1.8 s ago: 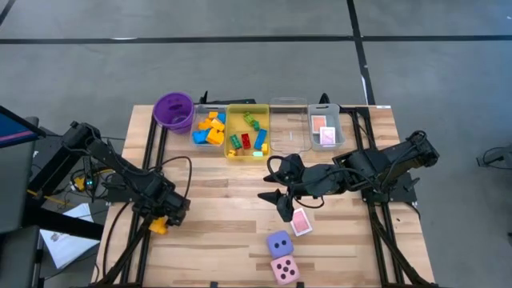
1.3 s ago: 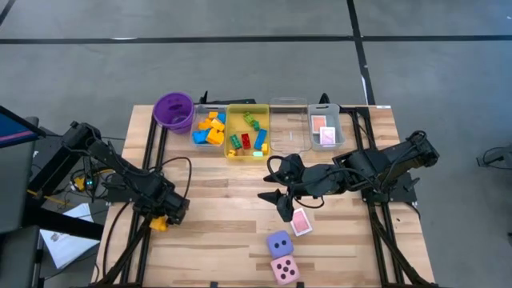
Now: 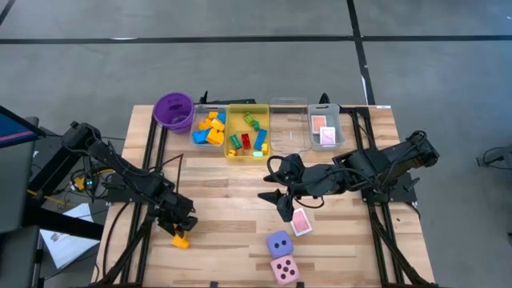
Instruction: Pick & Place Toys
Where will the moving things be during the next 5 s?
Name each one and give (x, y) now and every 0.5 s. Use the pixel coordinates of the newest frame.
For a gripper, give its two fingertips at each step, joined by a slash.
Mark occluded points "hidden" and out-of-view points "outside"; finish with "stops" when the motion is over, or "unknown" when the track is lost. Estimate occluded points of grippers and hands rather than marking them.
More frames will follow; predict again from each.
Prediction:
robot's left gripper: (174, 236)/(181, 238) (177, 234)/(185, 236) (177, 244)/(186, 250) (183, 245)/(191, 252) (174, 240)/(184, 252) (190, 251)/(201, 261) (187, 253)/(199, 262) (196, 255)/(206, 264) (202, 265)/(213, 276) (201, 269)/(214, 276) (175, 241)/(194, 248)
robot's right gripper: (258, 195)/(264, 180) (259, 195)/(264, 180) (261, 195)/(266, 180) (260, 189)/(267, 175) (256, 178)/(263, 164) (258, 190)/(262, 173) stops

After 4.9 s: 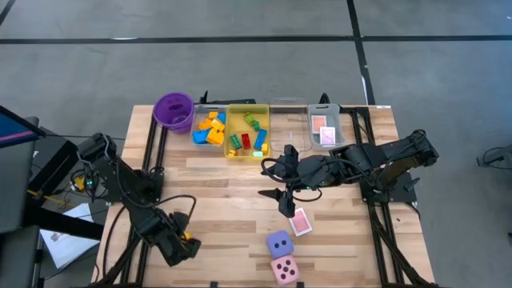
yellow toy block: (186, 238) (186, 238) (186, 238) (186, 238) (186, 238) hidden (196, 229) (202, 208) (213, 174) (214, 138) (210, 120)
robot's left gripper: (172, 246)/(191, 253) (176, 237)/(195, 243) (176, 238)/(195, 244) (180, 245)/(198, 252) (178, 247)/(196, 254) (179, 247)/(193, 251) (185, 246)/(197, 250) (206, 219)/(216, 222) (217, 181)/(226, 184) (212, 140)/(223, 141) (200, 124)/(214, 125)

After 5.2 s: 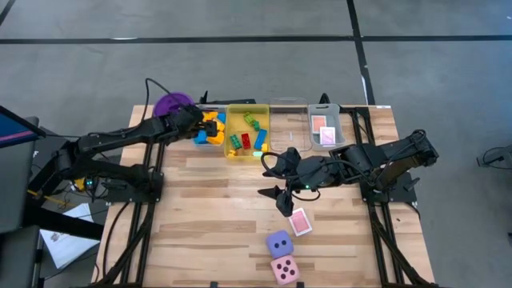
robot's left gripper: (200, 124)/(215, 125) (246, 160)/(247, 165) (246, 175)/(243, 183) (245, 178)/(243, 178) (245, 179)/(242, 181) (244, 182)/(241, 189) (243, 195)/(236, 204) (250, 174)/(250, 182) (289, 198)/(296, 206) (292, 212)/(299, 219) (303, 225)/(307, 229)
robot's right gripper: (259, 191)/(263, 176) (261, 193)/(264, 176) (285, 130)/(284, 113) (345, 161)/(325, 147) (293, 200)/(290, 177) (283, 211)/(291, 194) (314, 191)/(324, 180) (318, 207)/(323, 198) (323, 217)/(326, 206) (324, 225)/(327, 213) (327, 229)/(330, 218)

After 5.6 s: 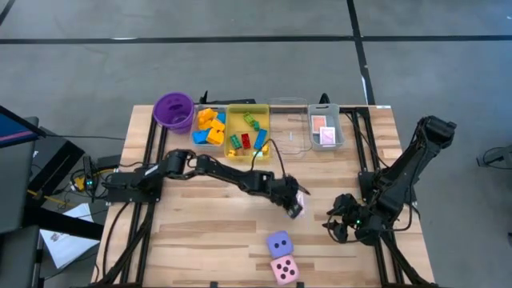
red-backed card deck: (295, 204) hidden hidden hidden (281, 184) (280, 179) (280, 174) (280, 173) (281, 172) (281, 173) (285, 187)
robot's left gripper: (292, 205)/(292, 205) (283, 177)/(283, 177) (289, 183)/(289, 183) (279, 181)/(279, 181) (278, 186)/(279, 187) (277, 178)/(282, 183) (280, 175)/(285, 179) (279, 165)/(284, 170) (274, 169)/(279, 173) (276, 170)/(280, 174) (280, 186)/(281, 192)
robot's right gripper: (323, 225)/(328, 214) (321, 223)/(326, 212) (316, 214)/(322, 203) stops

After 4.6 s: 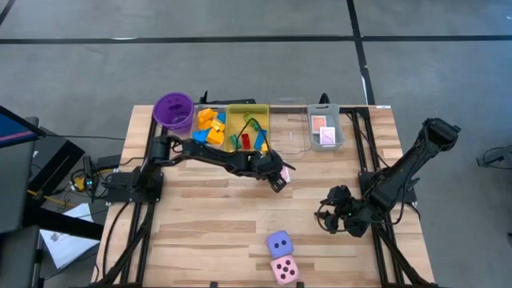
red-backed card deck: (282, 174) (286, 190) (284, 198) (283, 200) (283, 200) (284, 201) (284, 203) (282, 207) (280, 210) stops
robot's left gripper: (276, 170)/(280, 174) (279, 191)/(280, 197) (281, 199)/(278, 206) (284, 186)/(286, 192) (284, 198)/(287, 203) (281, 199)/(285, 205) (277, 203)/(278, 210) (275, 213)/(272, 219) (277, 211)/(276, 219) (269, 225)/(271, 232) (267, 234)/(270, 240)
robot's right gripper: (315, 214)/(320, 203) (315, 214)/(320, 204) (313, 218)/(317, 206) (310, 214)/(313, 201) (306, 208)/(310, 196) (306, 208)/(310, 195) (306, 208)/(310, 196) (306, 215)/(307, 202) (304, 218)/(302, 204) (297, 216)/(295, 202) (295, 213)/(294, 200)

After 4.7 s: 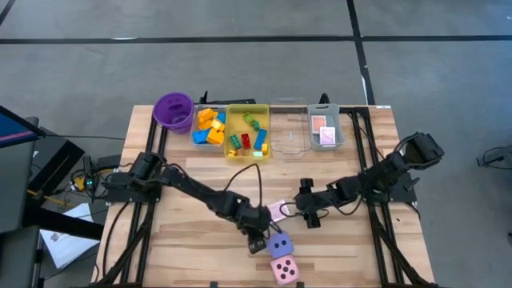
robot's left gripper: (260, 232)/(263, 239) (266, 231)/(269, 236) (274, 217)/(277, 221) (275, 224)/(277, 229) (272, 222)/(276, 226) (270, 217)/(274, 221) (271, 219)/(275, 224) stops

